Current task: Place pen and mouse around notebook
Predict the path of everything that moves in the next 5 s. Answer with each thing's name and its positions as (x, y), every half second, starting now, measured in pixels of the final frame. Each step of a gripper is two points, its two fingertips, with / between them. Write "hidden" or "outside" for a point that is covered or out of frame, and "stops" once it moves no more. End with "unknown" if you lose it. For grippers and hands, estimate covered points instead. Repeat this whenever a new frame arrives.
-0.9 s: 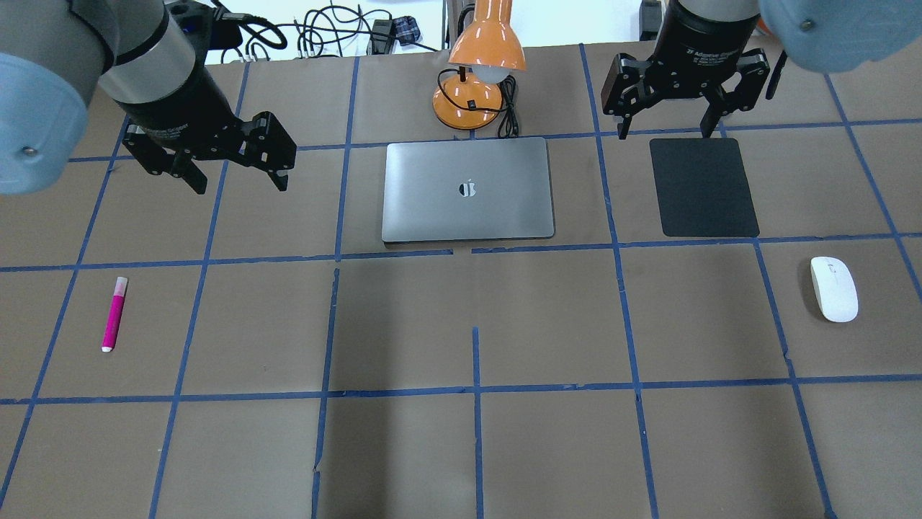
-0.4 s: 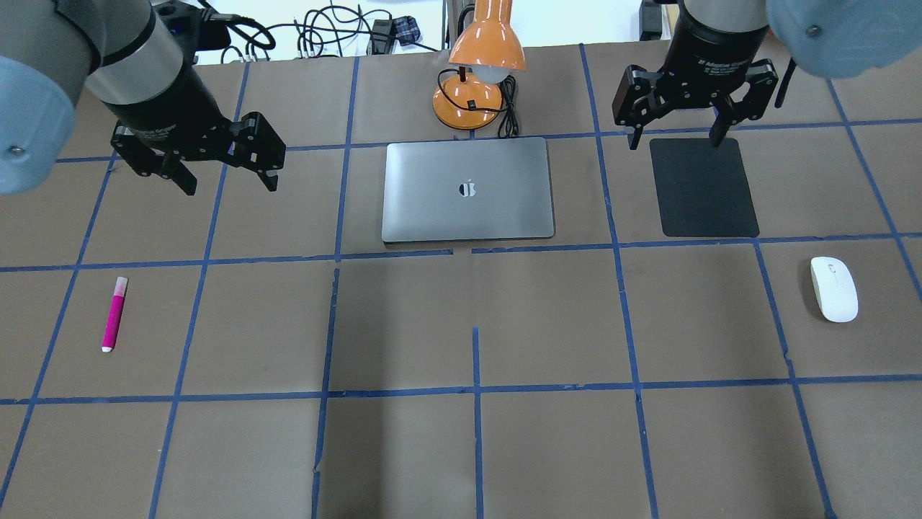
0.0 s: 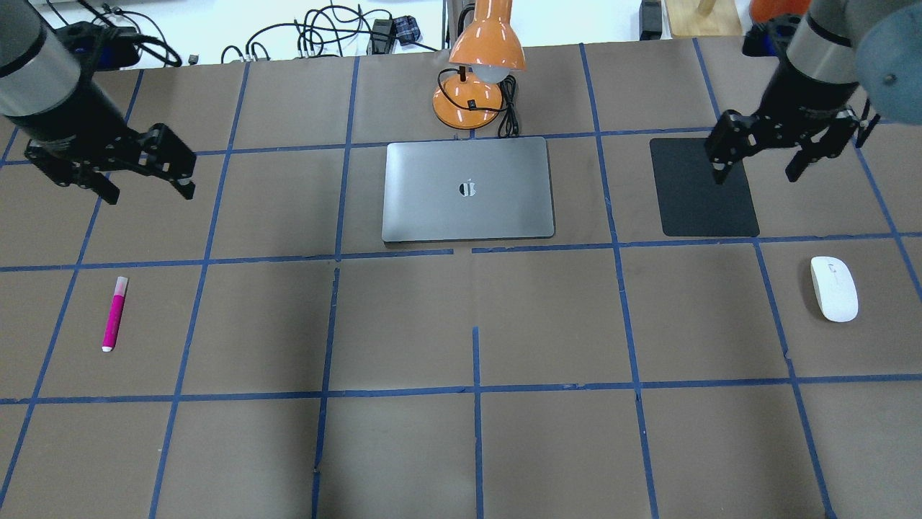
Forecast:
pink marker pen: (114, 314) (114, 314) (114, 314) (114, 314) (114, 314) (118, 314) (119, 298) (158, 272) (260, 253) (366, 268) (460, 297)
white computer mouse: (834, 288) (834, 288) (834, 288) (834, 288) (834, 288) (834, 288) (807, 246) (749, 189) (716, 171) (707, 172) (705, 174)
robot's left gripper: (114, 201)/(183, 196) (51, 255)/(107, 255) (86, 293)/(135, 292) (98, 304)/(145, 301) (108, 308)/(140, 305) (114, 310)/(123, 309) (113, 297)/(122, 294) (171, 266)/(180, 261) (269, 251)/(277, 244) (386, 267)/(390, 258) (452, 302)/(454, 294)
robot's right gripper: (721, 181)/(788, 179) (782, 239)/(840, 236) (801, 263)/(855, 260) (801, 278)/(856, 275) (803, 285)/(857, 281) (811, 287)/(847, 284) (790, 249)/(826, 247) (711, 172)/(745, 171) (691, 166)/(723, 166) (683, 170)/(730, 169) (688, 147)/(745, 144)

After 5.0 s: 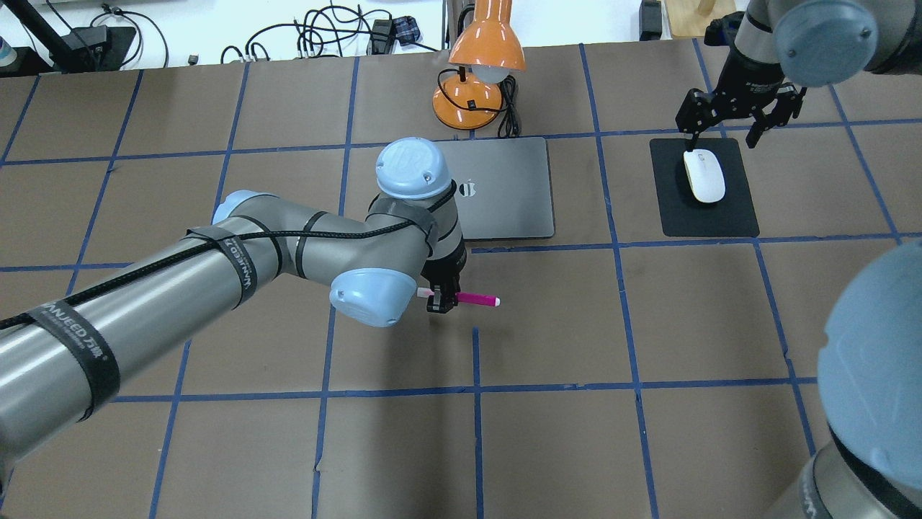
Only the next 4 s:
pink marker pen: (460, 297) (466, 305) (472, 314) stops
robot's left gripper: (450, 301)/(451, 293) (468, 311)/(470, 302) (463, 318)/(470, 285) (409, 287)/(446, 246) (275, 207)/(342, 185) (200, 171)/(275, 161) (208, 163)/(280, 158) (210, 160)/(283, 154) (202, 162)/(275, 155)
robot's right gripper: (689, 148)/(745, 146) (657, 153)/(728, 145) (640, 141)/(715, 135) (614, 116)/(686, 110) (612, 124)/(684, 119) stops

